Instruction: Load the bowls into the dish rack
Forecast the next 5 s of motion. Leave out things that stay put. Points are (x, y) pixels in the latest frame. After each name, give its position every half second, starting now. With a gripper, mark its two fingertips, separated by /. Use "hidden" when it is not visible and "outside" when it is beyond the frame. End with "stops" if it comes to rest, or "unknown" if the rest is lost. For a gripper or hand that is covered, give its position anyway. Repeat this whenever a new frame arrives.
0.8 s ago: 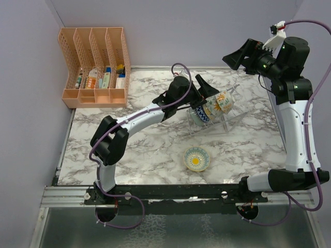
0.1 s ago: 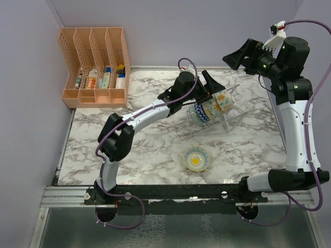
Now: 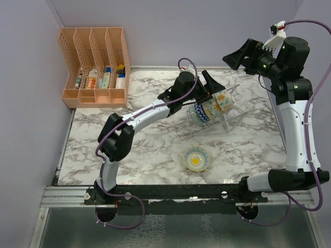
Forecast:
yellow patterned bowl with teal interior: (197, 159) (197, 159) (197, 159) (197, 159) hidden hidden (214, 102) (223, 100) (229, 97) (232, 96) (235, 96)
robot's left gripper: (213, 97)/(224, 88) (202, 91)/(217, 86) (203, 122)/(218, 133) (196, 163)/(205, 178) (197, 165)/(203, 176) (200, 164)/(200, 164) (216, 122)/(217, 122) (233, 92)/(233, 91) (231, 83)/(231, 83) (235, 82)/(235, 82) (235, 84)/(235, 84)
robot's right gripper: (224, 58)/(240, 61) (224, 58)/(240, 61) (226, 53)/(242, 56) (224, 57)/(240, 60) (222, 59)/(237, 63) (222, 59)/(238, 62) (228, 48)/(244, 51) (228, 43)/(242, 47) (227, 41)/(240, 45) (227, 42)/(239, 45) (226, 44)/(238, 47)

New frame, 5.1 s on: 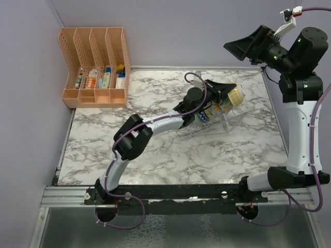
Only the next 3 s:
robot's left gripper: (235, 85)/(235, 84) (234, 82)/(234, 82) (234, 87)/(235, 86) (232, 89)/(233, 86) (229, 91)/(231, 85) (221, 92)/(226, 84) (212, 92)/(223, 80)
robot's right gripper: (226, 45)/(237, 47) (225, 46)/(237, 49) (224, 47)/(236, 50) (223, 49)/(235, 51) stops

